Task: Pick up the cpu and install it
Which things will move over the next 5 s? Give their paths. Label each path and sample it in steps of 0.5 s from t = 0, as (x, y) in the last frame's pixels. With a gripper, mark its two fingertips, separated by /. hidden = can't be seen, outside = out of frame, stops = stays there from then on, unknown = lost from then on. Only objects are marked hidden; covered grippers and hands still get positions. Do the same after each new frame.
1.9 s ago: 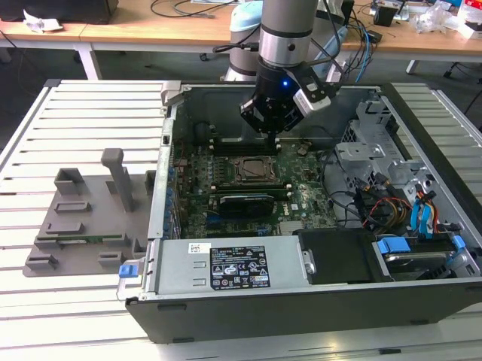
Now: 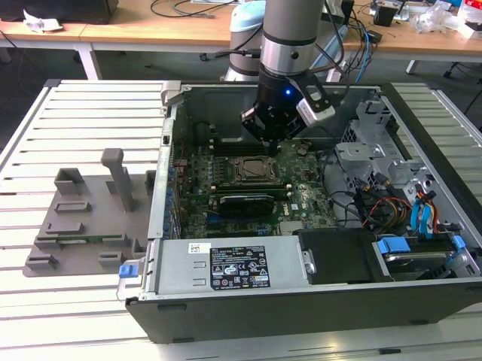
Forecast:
gripper: (271, 154)/(271, 154) (271, 156)/(271, 156) (272, 161)/(272, 161) (273, 168)/(273, 168) (273, 171)/(273, 171) (273, 173)/(272, 173) (269, 169)/(269, 169) (261, 171)/(261, 172) (257, 173)/(256, 173) (251, 177)/(250, 177) (247, 180)/(246, 180)

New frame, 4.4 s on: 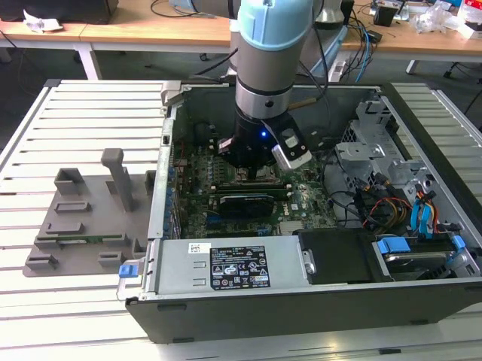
gripper: (251, 177)/(251, 177) (248, 180)/(248, 180) (243, 182)/(243, 182) (235, 184)/(235, 184) (233, 183)/(233, 183) (233, 182)/(233, 183) (233, 179)/(233, 179) (237, 177)/(237, 177) (244, 175)/(244, 175) (248, 171)/(248, 171) (251, 167)/(251, 167)

